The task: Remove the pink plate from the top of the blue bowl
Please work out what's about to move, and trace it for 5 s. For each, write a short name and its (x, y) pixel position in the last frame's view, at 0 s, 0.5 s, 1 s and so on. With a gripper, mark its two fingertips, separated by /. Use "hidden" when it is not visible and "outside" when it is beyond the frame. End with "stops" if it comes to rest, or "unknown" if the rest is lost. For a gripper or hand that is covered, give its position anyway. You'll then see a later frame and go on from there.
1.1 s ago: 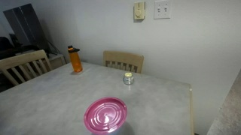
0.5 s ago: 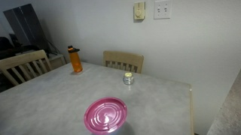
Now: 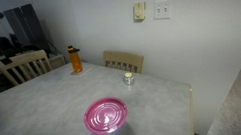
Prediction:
pink plate: (105, 116) (105, 116) (105, 116) (105, 116) (105, 116) (105, 116) (105, 116) (106, 116) (108, 116) (112, 115) (110, 112)
gripper: (9, 61)/(4, 53) (37, 69)/(26, 62) (63, 82)/(53, 75) (66, 84)/(56, 77) (75, 96)/(65, 88) (90, 104)/(78, 96) (101, 106)/(86, 101) (104, 109)/(90, 104) (102, 109)/(95, 106) (99, 107)/(97, 106) (99, 101)/(97, 101)

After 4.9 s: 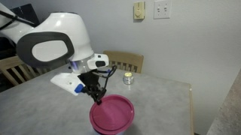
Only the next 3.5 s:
pink plate: (112, 115) (98, 92) (84, 78) (82, 85) (81, 94) (81, 95) (82, 97) (82, 97)
gripper: (99, 104)/(98, 103) (88, 84)/(86, 83) (76, 69)/(75, 69) (76, 74)/(76, 73) (76, 84)/(75, 83) (76, 84)/(75, 83) (79, 82)/(74, 79) (76, 70)/(67, 66)

